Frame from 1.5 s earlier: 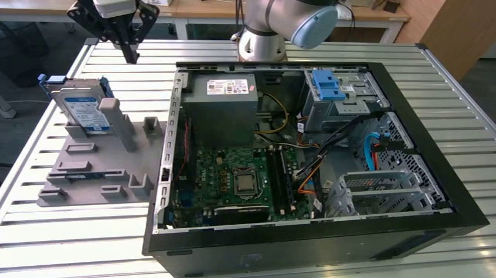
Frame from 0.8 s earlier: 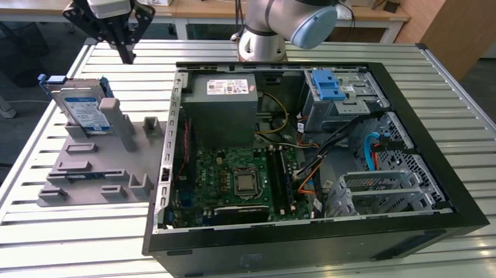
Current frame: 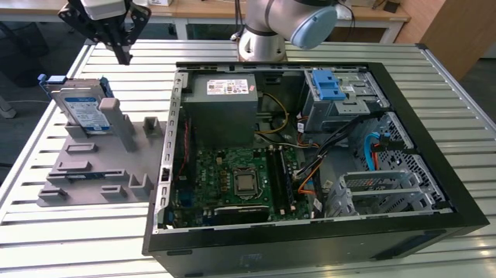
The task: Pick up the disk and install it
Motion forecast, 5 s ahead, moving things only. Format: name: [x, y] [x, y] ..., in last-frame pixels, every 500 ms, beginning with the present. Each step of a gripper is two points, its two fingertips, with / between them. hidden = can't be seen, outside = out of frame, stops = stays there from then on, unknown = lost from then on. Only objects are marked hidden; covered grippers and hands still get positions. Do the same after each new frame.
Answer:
gripper: [129, 65]/[128, 65] [126, 66]/[125, 66] [123, 67]/[123, 67] [120, 67]/[120, 67] [117, 68]/[117, 68] [115, 68]/[114, 68] [112, 68]/[111, 68] [109, 69]/[109, 69] [106, 69]/[106, 69] [103, 69]/[103, 69] [100, 70]/[100, 70]

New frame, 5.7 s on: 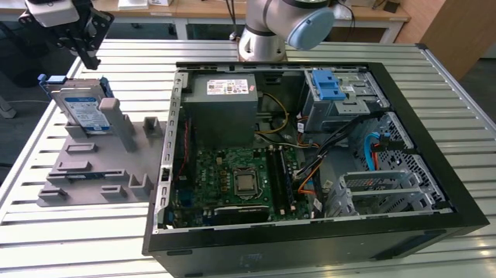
gripper: [97, 70]/[96, 70] [94, 71]/[93, 71] [91, 71]/[90, 71] [88, 71]/[87, 71] [84, 71]/[83, 71] [78, 72]/[78, 72] [70, 72]/[70, 72] [61, 72]/[61, 72] [55, 72]/[54, 72] stops

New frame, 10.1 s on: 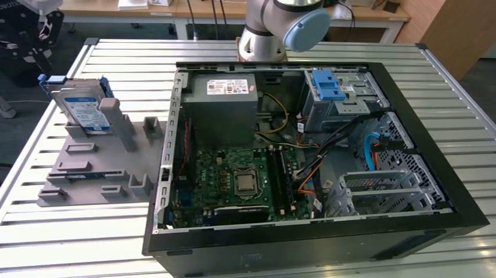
gripper: [51, 74]/[51, 74] [51, 74]/[51, 74] [51, 74]/[51, 75] [51, 75]/[51, 75] [51, 75]/[51, 75] [51, 75]/[51, 75] [53, 75]/[52, 75] [53, 76]/[53, 76] [56, 76]/[51, 79] [60, 74]/[50, 84] [64, 70]/[48, 87]

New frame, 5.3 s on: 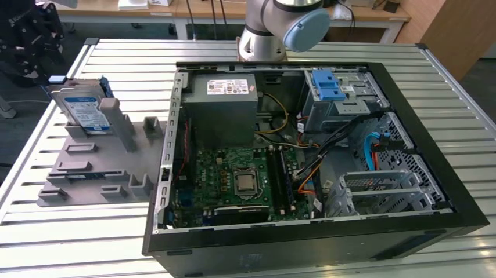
gripper: [64, 70]/[48, 88] [64, 72]/[50, 90] [63, 74]/[50, 92] [65, 76]/[53, 94] [65, 78]/[56, 96] [66, 81]/[58, 98] [68, 82]/[60, 100] [69, 84]/[61, 102] [69, 86]/[62, 102] stops

